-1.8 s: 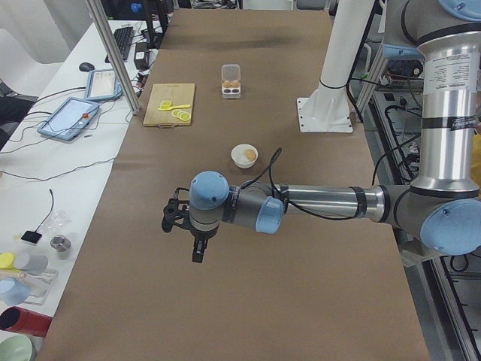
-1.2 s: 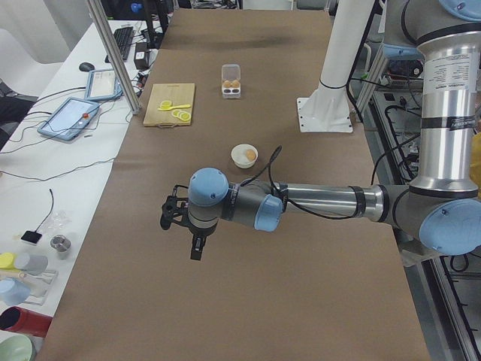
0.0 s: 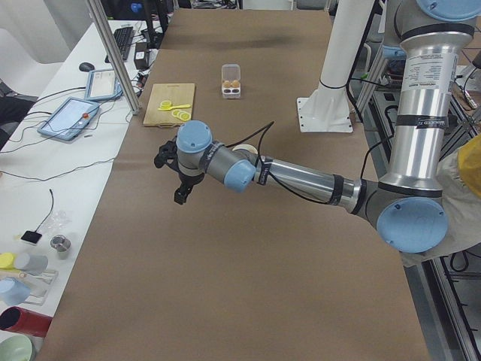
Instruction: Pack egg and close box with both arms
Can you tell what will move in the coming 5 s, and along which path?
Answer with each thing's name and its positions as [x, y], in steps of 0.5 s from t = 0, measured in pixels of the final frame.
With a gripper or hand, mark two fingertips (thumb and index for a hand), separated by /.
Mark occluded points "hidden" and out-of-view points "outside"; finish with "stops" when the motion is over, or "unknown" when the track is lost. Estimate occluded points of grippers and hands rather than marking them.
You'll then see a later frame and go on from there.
robot's left gripper: [184, 201]/[197, 181] [190, 167]/[206, 153] [208, 153]/[224, 142] [221, 149]/[236, 141] [231, 154]/[245, 146] [236, 156]/[251, 149] stops

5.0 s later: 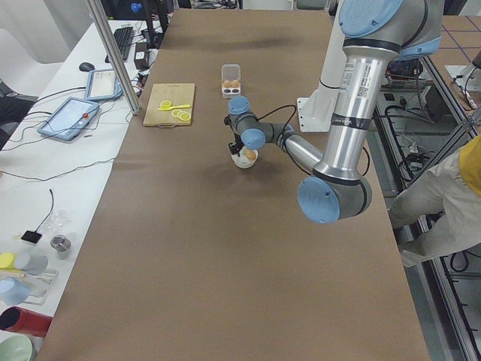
brown egg: [250, 155] [250, 155] [250, 155] [250, 155] [250, 155] [250, 155] [248, 155] [247, 156] [247, 155] [247, 155] [242, 136]
robot's left gripper: [239, 155]/[253, 148] [239, 155]/[253, 148] [239, 155]/[253, 148] [240, 154]/[252, 148] [241, 155]/[252, 150] [241, 157]/[252, 151] [240, 158]/[252, 152] [240, 159]/[251, 153] [240, 160]/[250, 155] [242, 158]/[250, 154] [243, 147]/[251, 142]

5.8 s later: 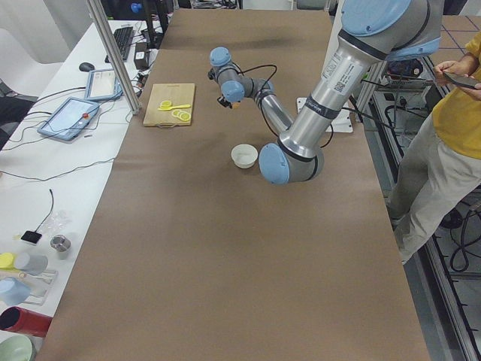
brown egg: [235, 104] [234, 96] [232, 88] [231, 81] [233, 85] [235, 87] [236, 89] [236, 89] [235, 89] [235, 89] hidden
dark smartphone: [461, 80] [460, 81] [458, 81] [456, 81] [453, 83] [452, 79] [452, 79] [457, 93] [462, 108] [466, 117] [464, 104]
human hand on the left: [445, 71]/[435, 71] [449, 73]/[437, 71] [453, 74]/[439, 71] [457, 75]/[440, 71] [454, 76]/[436, 71] [453, 73]/[436, 67] [454, 73]/[436, 67] [460, 87]/[441, 81] [466, 101]/[447, 95] [470, 109]/[450, 104] [465, 95]/[448, 90]
human hand on the right: [475, 86]/[459, 88] [473, 86]/[457, 88] [470, 87]/[455, 89] [468, 87]/[453, 89] [461, 89]/[447, 90] [460, 85]/[445, 86] [461, 85]/[446, 86] [467, 100]/[452, 102] [473, 116]/[459, 118] [478, 126]/[463, 128] [475, 112]/[460, 114]
robot's left gripper: [231, 107]/[238, 102] [227, 92]/[234, 87] [227, 83]/[233, 78] [227, 83]/[233, 79] [229, 89]/[235, 84] [232, 91]/[238, 86] [232, 90]/[238, 86] [231, 90]/[239, 84] [229, 88]/[239, 80] [219, 92]/[228, 81] [207, 106]/[217, 92]
robot's right gripper: [227, 6]/[228, 2] [228, 7]/[228, 2] [228, 7]/[228, 2] [228, 8]/[228, 3] [227, 7]/[228, 3] [227, 7]/[228, 3] [227, 7]/[228, 2] [227, 7]/[227, 2] [227, 8]/[228, 3] [227, 9]/[228, 5] [225, 13]/[225, 13]

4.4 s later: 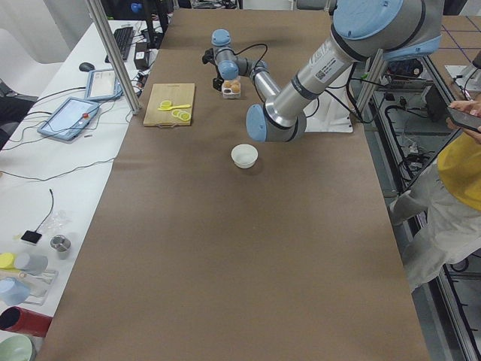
dark smartphone: [466, 120] [465, 106] [461, 96] [454, 93] [450, 92] hidden hidden hidden hidden hidden hidden
human hand on the left: [471, 112]/[451, 106] [466, 97]/[448, 93] [461, 87]/[444, 83] [456, 85]/[437, 80] [454, 85]/[437, 79] [457, 86]/[443, 80] [461, 87]/[452, 81] [464, 88]/[457, 81] outside outside outside
human hand on the right: [478, 129]/[464, 131] [476, 115]/[461, 116] [472, 103]/[456, 105] [464, 98]/[450, 101] [460, 96]/[446, 99] [460, 95]/[447, 98] [462, 94]/[453, 98] [466, 90]/[459, 96] [474, 85]/[466, 92] [476, 87]/[467, 93] [477, 88]/[471, 94]
robot's left gripper: [220, 90]/[230, 80] [209, 103]/[218, 90] [200, 120]/[209, 105] [190, 148]/[200, 132] [186, 182]/[196, 163] [178, 210]/[187, 188] [169, 229]/[176, 204] [168, 237]/[175, 211] [170, 240]/[177, 213] [175, 243]/[180, 215] [177, 245]/[182, 217]
robot's right gripper: [227, 8]/[228, 4] [226, 12]/[226, 11] [222, 20]/[222, 20] [220, 35]/[220, 35] [221, 49]/[221, 49] [224, 63]/[224, 63] [225, 77]/[225, 77] [224, 82]/[224, 82] [220, 78]/[220, 77] [209, 49]/[209, 46] [211, 26]/[211, 22]

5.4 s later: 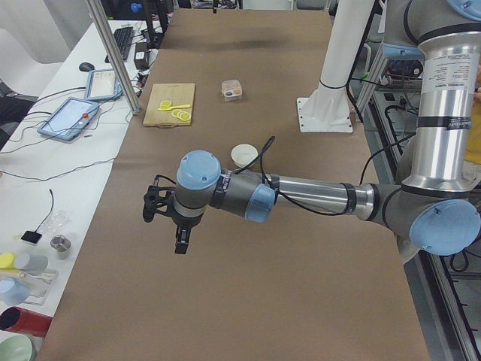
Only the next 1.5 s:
robot's right gripper: [215, 14]/[215, 9] [219, 3]/outside stops

